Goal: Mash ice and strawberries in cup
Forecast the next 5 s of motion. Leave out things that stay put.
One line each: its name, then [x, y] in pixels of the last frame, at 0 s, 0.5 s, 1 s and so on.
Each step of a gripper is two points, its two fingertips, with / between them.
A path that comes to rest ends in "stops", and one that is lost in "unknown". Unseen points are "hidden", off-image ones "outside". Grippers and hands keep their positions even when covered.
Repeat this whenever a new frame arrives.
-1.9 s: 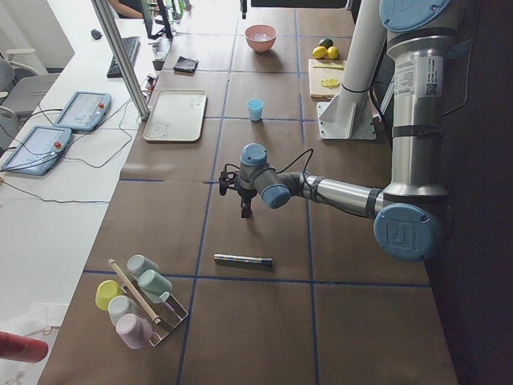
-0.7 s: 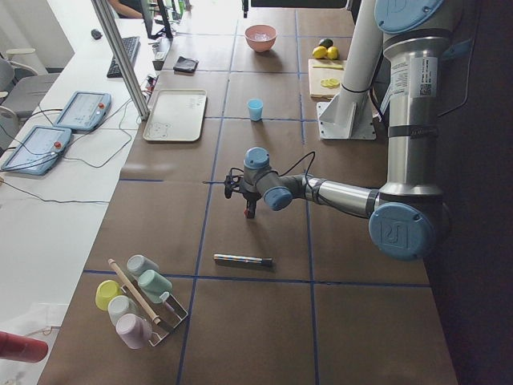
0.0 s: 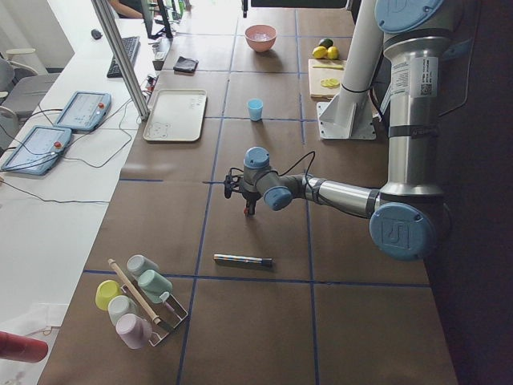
red strawberry: [247, 212] [246, 211] [245, 191] [243, 169] [251, 127] [256, 96] [255, 98] [254, 101] [253, 103] hidden hidden
robot's left gripper: [250, 214]/[250, 208] [249, 214]/[249, 208] [249, 207]/[249, 201] [246, 176]/[246, 170] [246, 121]/[245, 115] [259, 96]/[258, 91] [255, 98]/[254, 93] [254, 100]/[253, 95] [254, 101]/[253, 94] [254, 104]/[251, 88] [243, 112]/[241, 96]
robot's right gripper: [245, 18]/[243, 11] [244, 18]/[243, 11] [245, 18]/[244, 11] [245, 15]/[244, 9] [249, 10]/[248, 3] [251, 8]/[249, 2] stops

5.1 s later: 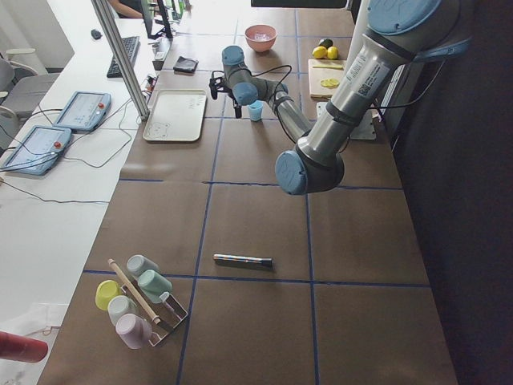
steel muddler with black tip: [243, 260] [243, 260] [243, 260] [243, 260] [243, 260] [243, 260] [243, 260] [243, 260] [243, 258] [242, 253] [229, 209]
robot's left gripper: [239, 117]/[237, 101] [223, 147]/[224, 129] [212, 194]/[216, 174] [218, 231]/[226, 210] [225, 259]/[228, 236] [225, 272]/[227, 249] [227, 272]/[229, 250] [228, 270]/[231, 248] [229, 268]/[231, 252] [231, 258]/[232, 252] [222, 217]/[224, 210]

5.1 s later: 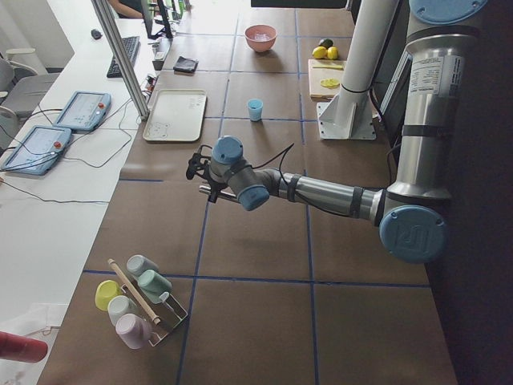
steel muddler with black tip: [224, 196] [220, 146] [220, 108] [231, 95] [241, 83] [245, 78] [244, 79] [243, 81] [245, 83] [248, 85] [252, 87]
robot's left gripper: [214, 199]/[217, 192] [196, 139]/[199, 133] [211, 93]/[214, 89] [222, 74]/[225, 69] [233, 71]/[237, 67] [239, 64]/[242, 60] [237, 66]/[241, 62] [236, 72]/[239, 68] [238, 78]/[242, 74] [244, 79]/[247, 75] [244, 80]/[247, 76]

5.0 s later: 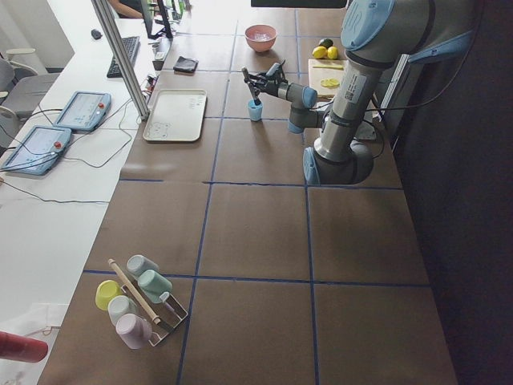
steel muddler with black tip: [252, 87] [251, 88] [251, 89] [250, 90] [246, 76] [240, 83] [233, 110] [226, 136] [225, 164] [231, 195] [236, 226]
robot's left gripper: [244, 80]/[247, 76] [243, 84]/[246, 80] [243, 87]/[246, 83] [243, 83]/[246, 79] [240, 71]/[244, 67] [230, 58]/[233, 53] [202, 90]/[205, 84] [196, 129]/[197, 122] [214, 167]/[213, 160] [221, 204]/[221, 197] [224, 231]/[224, 224]

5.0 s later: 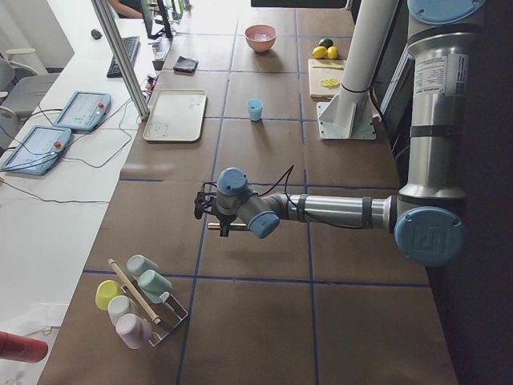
steel muddler with black tip: [236, 227] [240, 243] [241, 247] [242, 251] [243, 254] stops
robot's left gripper: [224, 231]/[225, 224] [228, 248]/[228, 241] [229, 255]/[229, 247] [228, 255]/[229, 248] [227, 259]/[230, 238] [225, 263]/[232, 240] [224, 267]/[233, 242] [229, 272]/[235, 244] [232, 278]/[237, 249] stops

